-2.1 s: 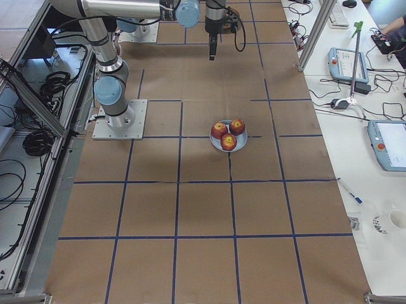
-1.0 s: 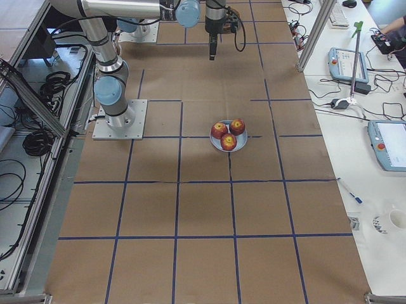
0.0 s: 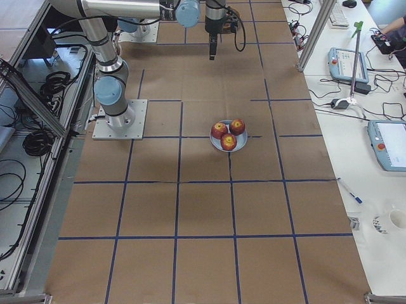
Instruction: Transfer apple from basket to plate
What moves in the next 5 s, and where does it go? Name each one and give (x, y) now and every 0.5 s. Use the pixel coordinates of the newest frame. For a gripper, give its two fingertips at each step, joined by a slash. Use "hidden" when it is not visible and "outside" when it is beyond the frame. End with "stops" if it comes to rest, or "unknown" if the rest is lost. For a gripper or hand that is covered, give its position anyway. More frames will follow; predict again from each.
robot's left gripper: outside outside/(215, 7) (225, 4)/(219, 11) (228, 8)/(221, 14) (227, 13)/(220, 18) (227, 17)/(220, 22) (227, 19)/(220, 23) (226, 20)/(220, 24) (226, 22)/(221, 25) (230, 20)/(226, 23) (230, 32)/(228, 37)

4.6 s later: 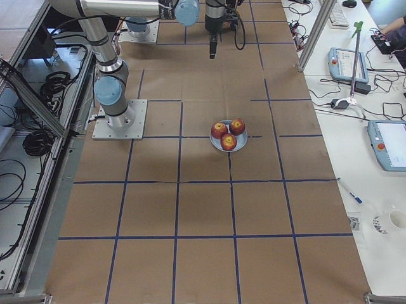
robot's left gripper: (230, 20)/(227, 24) (230, 35)/(228, 40) (230, 57)/(229, 62) (230, 65)/(230, 70) (229, 64)/(228, 70) (226, 65)/(225, 71) (226, 63)/(225, 71) (228, 44)/(227, 53) outside/(214, 8) outside outside
robot's right gripper: (213, 46)/(212, 59) (213, 46)/(212, 58) (213, 46)/(213, 58) (214, 46)/(213, 58) (215, 46)/(214, 59) (216, 45)/(215, 57) (217, 43)/(216, 55) (217, 43)/(216, 55) (218, 44)/(218, 57) (224, 40)/(224, 51) (231, 37)/(230, 46)

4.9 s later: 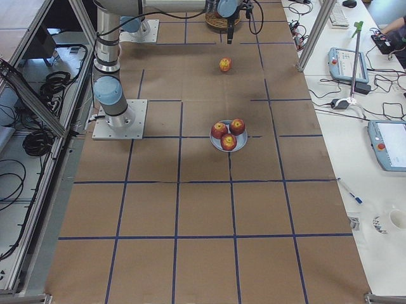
yellow-red apple: (225, 65) (225, 65) (225, 65) (227, 63) (228, 60) (230, 65) (232, 86) (235, 107) (234, 119) (230, 125) (229, 126)
robot's right gripper: (230, 35)/(229, 45) (230, 47)/(230, 56) (228, 57)/(228, 67) (226, 62)/(226, 71) (227, 63)/(227, 69) (232, 53)/(232, 59) (241, 68)/(242, 74) (241, 102)/(244, 111) (231, 118)/(234, 127) (228, 122)/(231, 131) (227, 123)/(230, 132)

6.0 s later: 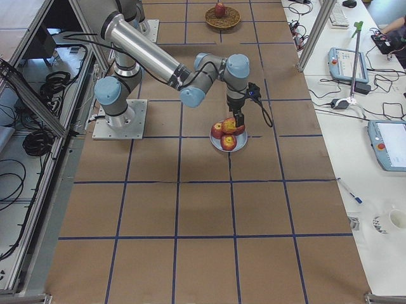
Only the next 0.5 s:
robot's right gripper: (231, 112)/(237, 127) (232, 79)/(237, 93)

